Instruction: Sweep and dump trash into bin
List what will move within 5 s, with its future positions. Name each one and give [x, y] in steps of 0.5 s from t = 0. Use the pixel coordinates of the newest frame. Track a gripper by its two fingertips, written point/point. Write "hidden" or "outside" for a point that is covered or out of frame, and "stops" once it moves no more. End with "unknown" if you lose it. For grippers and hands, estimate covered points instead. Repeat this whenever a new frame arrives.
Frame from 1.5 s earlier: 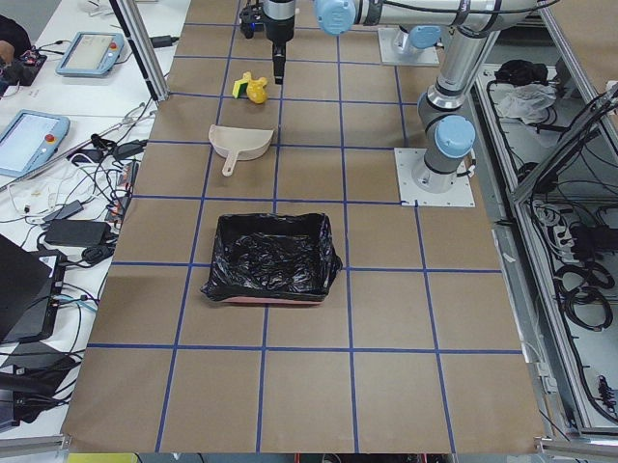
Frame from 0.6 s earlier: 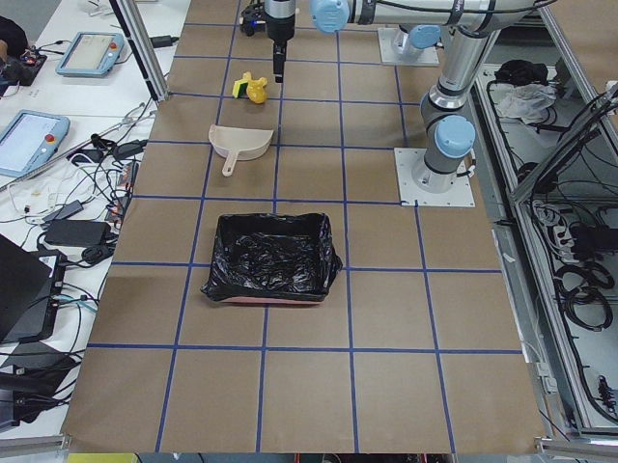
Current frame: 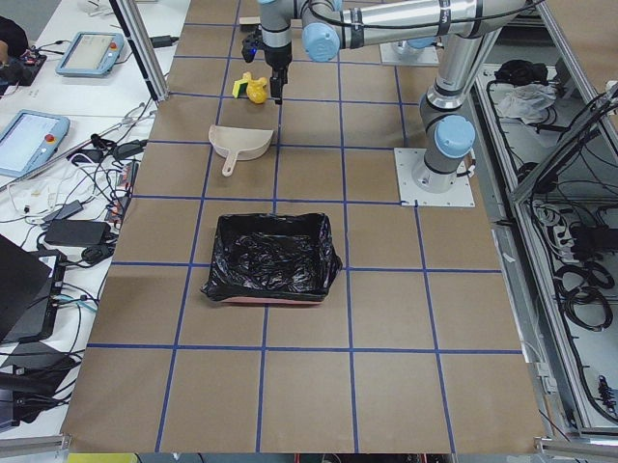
beige hand brush with black bristles: [264, 20] [264, 20] [264, 20] [264, 20] [264, 20] [264, 20] [262, 21] [260, 23] [259, 28] [263, 42] [267, 52]
robot's left gripper: [279, 104]/[284, 85] [266, 124]/[276, 107] [240, 143]/[263, 132] [230, 153]/[257, 150] [224, 158]/[250, 159] [220, 166]/[246, 167] [219, 168]/[244, 169] [224, 169]/[235, 169] stops
robot's right gripper: outside outside [287, 5]/outside [284, 18]/[279, 8] [286, 25]/[281, 16] [285, 24]/[282, 19] [283, 23]/[282, 19] [279, 25]/[278, 21] [278, 33]/[277, 29] [284, 49]/[284, 45] [290, 59]/[290, 55]

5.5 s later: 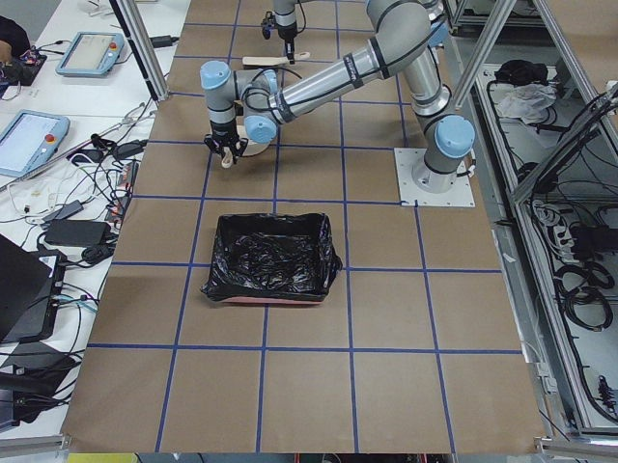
beige hand brush with black bristles: [271, 62] [271, 69] [271, 76] hidden hidden hidden hidden hidden hidden [274, 123] [269, 112]
robot's right gripper: [292, 67]/[292, 62] [291, 75]/[292, 71] [291, 83]/[291, 79] [293, 88]/[294, 84] [292, 94]/[293, 89] [291, 102]/[292, 98] [294, 108]/[295, 104] [290, 113]/[292, 109] [290, 119]/[292, 116] [294, 127]/[296, 123] [297, 123]/[299, 119]

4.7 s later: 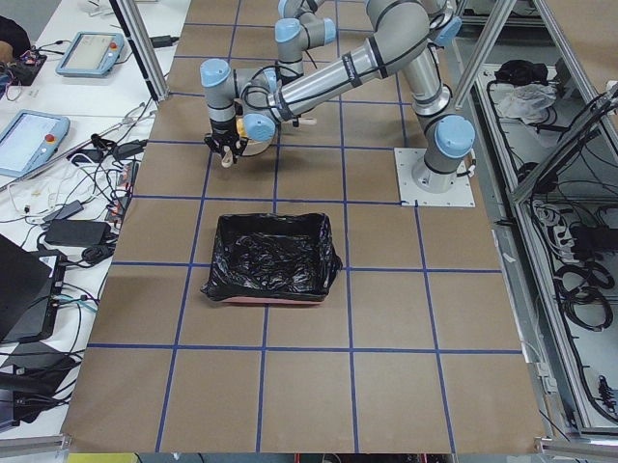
beige hand brush with black bristles: [274, 123] [266, 105] [257, 87] hidden hidden hidden hidden [268, 121] [267, 111] [264, 93] [261, 69]
robot's right gripper: [296, 128]/[298, 125] [295, 114]/[296, 110] [279, 91]/[278, 86] [265, 89]/[265, 85] [267, 98]/[267, 94] [274, 108]/[274, 103] [284, 118]/[285, 114] [290, 124]/[291, 120] [295, 127]/[296, 123] [288, 105]/[289, 100] [276, 65]/[277, 60]

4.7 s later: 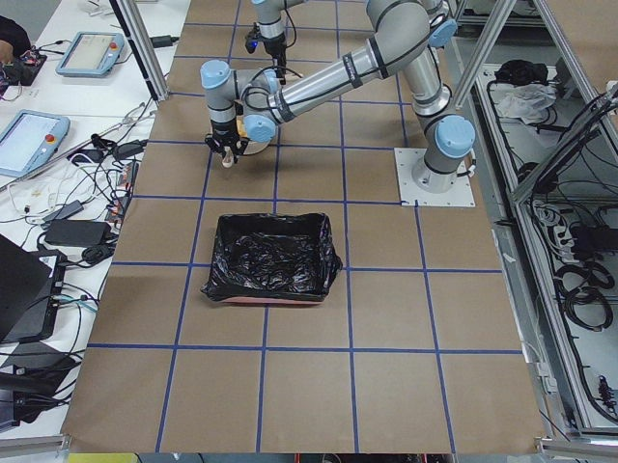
beige dustpan: [239, 139] [238, 133] [236, 128] [238, 133] [252, 174] [266, 216] [277, 259] [282, 273] [284, 283] [279, 281] [276, 269]
beige hand brush with black bristles: [263, 86] [259, 58] [256, 30] [255, 9] [258, 13] [261, 16] stops
yellow and green sponge: hidden hidden hidden hidden hidden [241, 219] [249, 251] [255, 267] [259, 279] hidden [273, 284]
orange-yellow toy potato: [245, 128] [246, 125] [247, 123] [253, 130] [273, 171] [293, 213] [305, 249] [309, 254] [311, 260] [310, 264] [309, 271]
pale yellow toy croissant: hidden hidden hidden hidden hidden hidden hidden hidden [279, 272] [274, 261] [272, 260]
robot's left gripper: [226, 162]/[235, 163] [226, 159]/[235, 159] [226, 158]/[236, 158] [236, 163]/[247, 162] [254, 208]/[266, 207] [267, 263]/[280, 261] [276, 309]/[290, 307] [280, 320]/[295, 318] [264, 310]/[279, 310] [247, 296]/[262, 297] [242, 284]/[257, 286]
robot's right gripper: [283, 88]/[285, 84] [271, 50]/[273, 46] [268, 24]/[269, 21] [274, 16]/[275, 13] [281, 18]/[282, 15] [280, 22]/[280, 19] [281, 22]/[281, 19] [280, 23]/[280, 19] [277, 19]/[278, 10] [278, 6]/outside outside

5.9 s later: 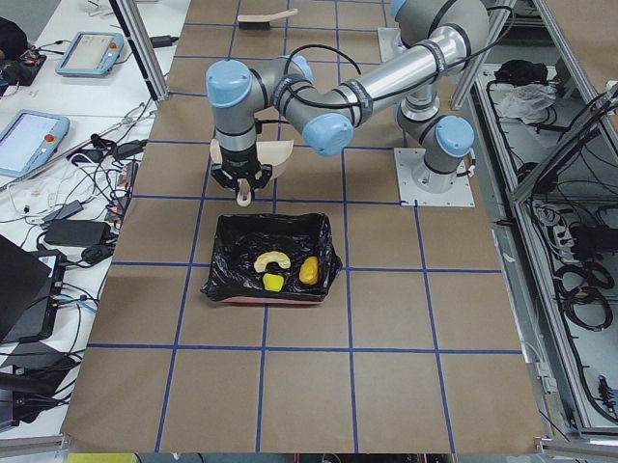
beige dustpan: [250, 162] [243, 159] [237, 155] [232, 151] [234, 147] [235, 143] stops
robot's left gripper: [240, 196]/[252, 196] [224, 179]/[235, 179] [219, 181]/[229, 181] [219, 175]/[228, 175] [222, 167]/[231, 168] [223, 168]/[232, 169] [224, 169]/[233, 169] [219, 167]/[237, 167] [218, 149]/[245, 146] [230, 114]/[256, 104] [257, 88]/[270, 71]

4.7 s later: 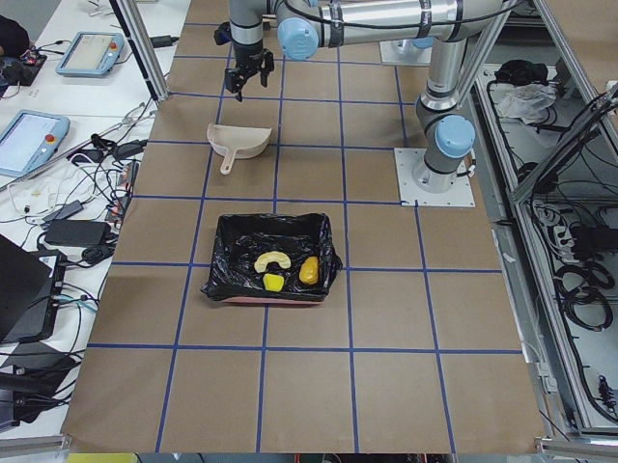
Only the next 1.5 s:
robot's left gripper: [240, 102]/[263, 88] [266, 83]/[272, 65] [290, 82]/[288, 65] [293, 91]/[289, 73]

